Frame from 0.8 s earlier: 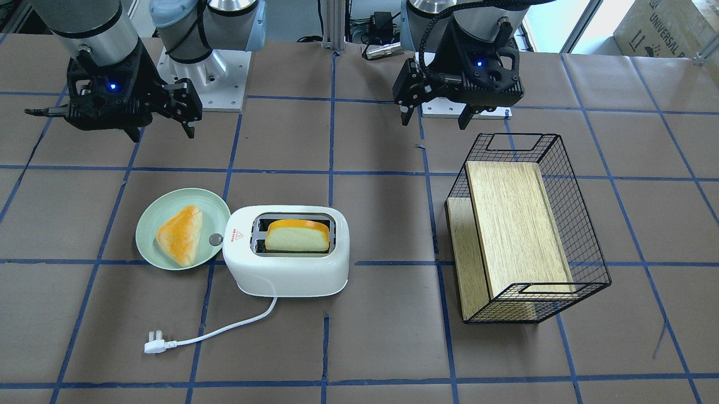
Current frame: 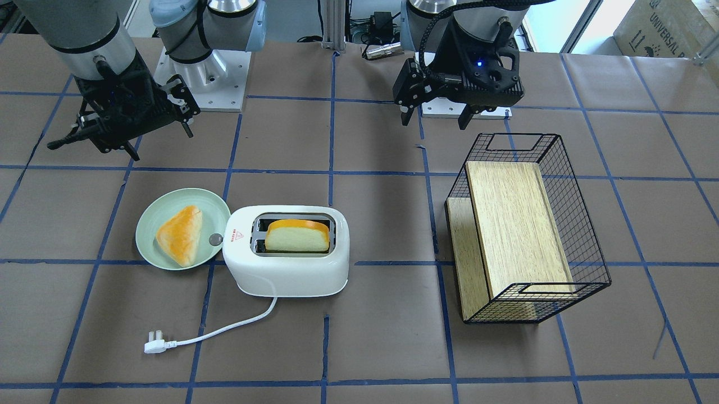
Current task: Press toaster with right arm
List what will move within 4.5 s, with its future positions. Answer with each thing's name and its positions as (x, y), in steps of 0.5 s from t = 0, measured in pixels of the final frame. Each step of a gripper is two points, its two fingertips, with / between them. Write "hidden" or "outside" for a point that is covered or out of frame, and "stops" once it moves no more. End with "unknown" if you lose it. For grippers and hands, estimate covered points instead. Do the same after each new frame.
left gripper: (137, 159)/(190, 136) (162, 193)/(184, 177) (191, 211)/(199, 206) (205, 219)/(210, 216) (211, 234)/(215, 231) (214, 246)/(218, 242) (216, 256)/(221, 253) (209, 243)/(218, 233) (194, 220)/(213, 200) (169, 190)/(212, 159)

